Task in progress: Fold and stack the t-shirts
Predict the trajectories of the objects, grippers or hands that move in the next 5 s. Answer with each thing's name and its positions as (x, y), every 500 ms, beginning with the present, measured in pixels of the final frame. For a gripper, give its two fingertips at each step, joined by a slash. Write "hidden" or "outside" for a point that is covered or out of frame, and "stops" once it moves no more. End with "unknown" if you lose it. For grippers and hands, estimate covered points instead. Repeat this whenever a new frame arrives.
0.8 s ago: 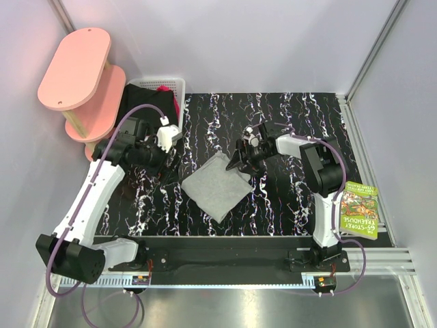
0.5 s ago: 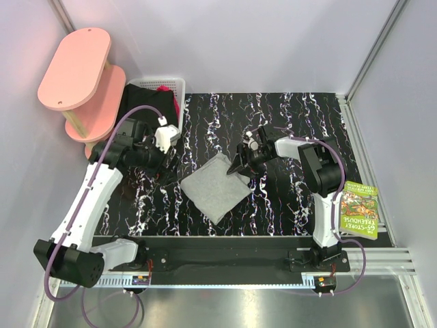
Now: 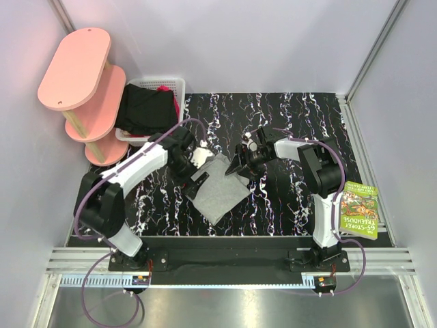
folded grey t-shirt: (216, 188) (215, 190) (214, 191) (213, 190) (262, 153) (291, 137) (305, 132) (312, 130) stops
robot's left gripper: (181, 184)/(194, 198) (185, 195)/(197, 210) (186, 195)/(197, 210) (186, 190)/(198, 205) (147, 156)/(165, 171) (123, 168)/(141, 178) (121, 170)/(137, 180) (122, 170)/(137, 179) (122, 170)/(137, 179) (117, 169)/(134, 178) (118, 169)/(134, 178)
robot's right gripper: (226, 175)/(237, 183) (225, 178)/(235, 185) (222, 182)/(230, 188) (225, 188)/(225, 188) (273, 155)/(273, 155) (306, 142)/(306, 142) (323, 137)/(323, 138) (323, 132)/(341, 141) (300, 105)/(318, 117) (291, 131)/(306, 143) (289, 126)/(302, 141)

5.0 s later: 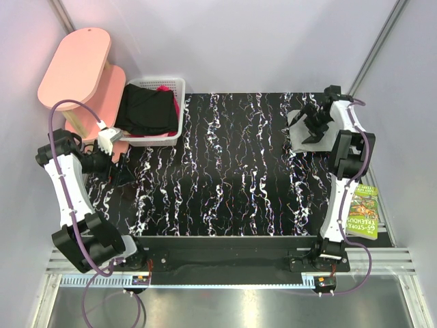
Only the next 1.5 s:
folded grey t-shirt: (314, 131) (315, 127) (316, 124) (316, 122)
robot's right gripper: (289, 127)/(302, 142) (296, 124)/(310, 139) (303, 124)/(317, 138) (292, 113)/(307, 126)

